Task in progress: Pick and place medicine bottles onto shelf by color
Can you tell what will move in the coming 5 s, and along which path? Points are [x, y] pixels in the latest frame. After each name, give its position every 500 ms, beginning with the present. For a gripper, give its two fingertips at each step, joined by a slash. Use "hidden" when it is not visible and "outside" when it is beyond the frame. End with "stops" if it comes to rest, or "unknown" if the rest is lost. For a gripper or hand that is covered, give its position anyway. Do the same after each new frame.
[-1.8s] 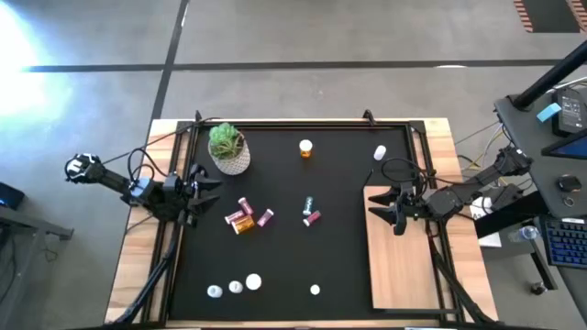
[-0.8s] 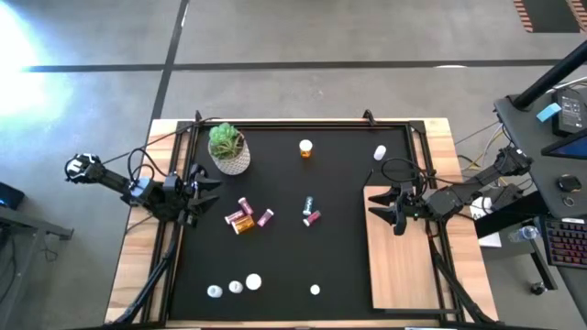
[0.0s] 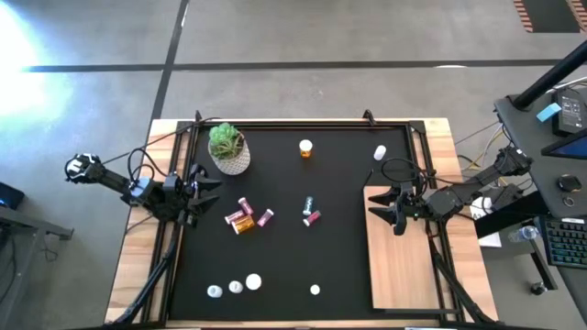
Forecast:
right gripper: [368, 198]/[368, 209] [368, 198]/[368, 209] [368, 198]/[368, 209] [382, 178]/[382, 189] [395, 159]/[395, 170] [387, 146]/[389, 157] [374, 143]/[381, 153] [376, 138]/[387, 147] [376, 140]/[392, 145] [372, 146]/[391, 149] [373, 148]/[389, 154]

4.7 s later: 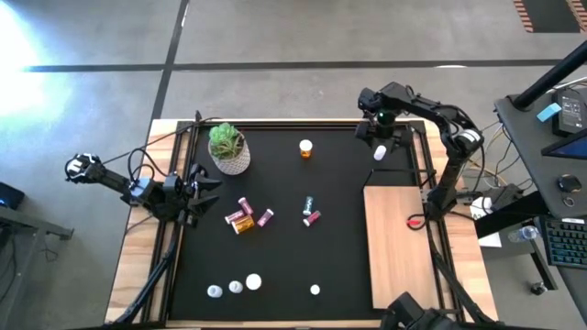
white medicine bottle: [380, 152] [380, 152] [379, 152] [376, 151] [364, 136] [353, 143] [358, 191] hidden hidden hidden [399, 204]
right gripper: [371, 148]/[391, 153] [373, 148]/[388, 154] [374, 148]/[385, 152] [373, 147]/[384, 151] [360, 132]/[371, 136] [351, 138]/[358, 146] [360, 188]/[365, 198] [383, 200]/[388, 209] [400, 204]/[405, 213] [400, 201]/[403, 211] [398, 199]/[401, 209]

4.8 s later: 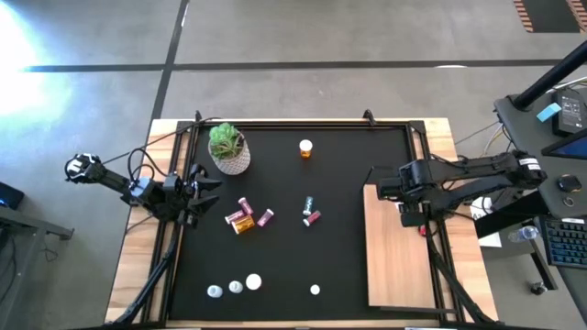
white medicine bottle: [401, 205] [396, 202] [392, 199] [380, 197] [378, 198] [379, 203] [378, 201] [377, 200] [377, 200] [377, 200] hidden
right gripper: [400, 200]/[403, 210] [395, 197]/[399, 207] [390, 193]/[394, 204] [378, 192]/[385, 201] [376, 193]/[383, 202] [377, 198]/[384, 207] [375, 196]/[382, 205] [374, 194]/[383, 204] [374, 193]/[384, 204] [368, 192]/[378, 204] [367, 193]/[376, 204]

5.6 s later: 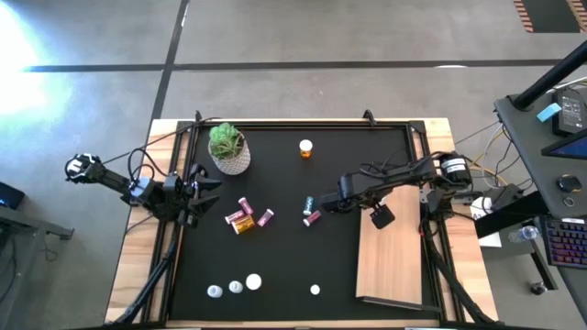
right gripper: [371, 193]/[379, 205] [374, 194]/[380, 205] [378, 195]/[382, 205] [389, 196]/[392, 206] [403, 195]/[406, 206] [405, 193]/[409, 208] [402, 191]/[405, 206] [389, 187]/[394, 202] [369, 186]/[374, 201] [351, 193]/[357, 207] [336, 202]/[341, 217]

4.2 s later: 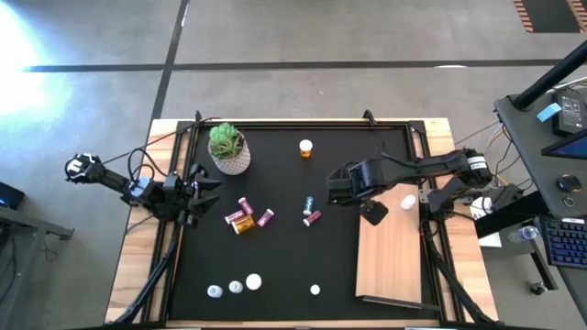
right gripper: [360, 187]/[366, 202] [345, 196]/[350, 211] [330, 206]/[335, 221] [315, 215]/[319, 230] [314, 247]/[321, 260] [310, 273]/[319, 285] [308, 279]/[319, 292] [308, 283]/[319, 295] [310, 285]/[319, 294] [311, 285]/[318, 293] [326, 272]/[333, 280]

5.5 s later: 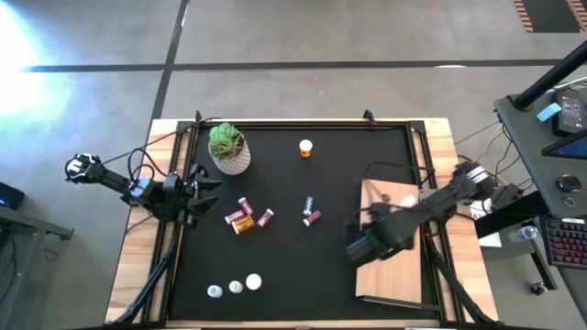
right gripper: [366, 243]/[371, 252] [381, 233]/[386, 243] [395, 224]/[401, 233] [407, 216]/[413, 225] [407, 216]/[413, 225] [406, 215]/[414, 227] [402, 216]/[411, 231] [383, 228]/[391, 242] [361, 237]/[368, 251] [339, 206]/[343, 222] [324, 176]/[326, 192]

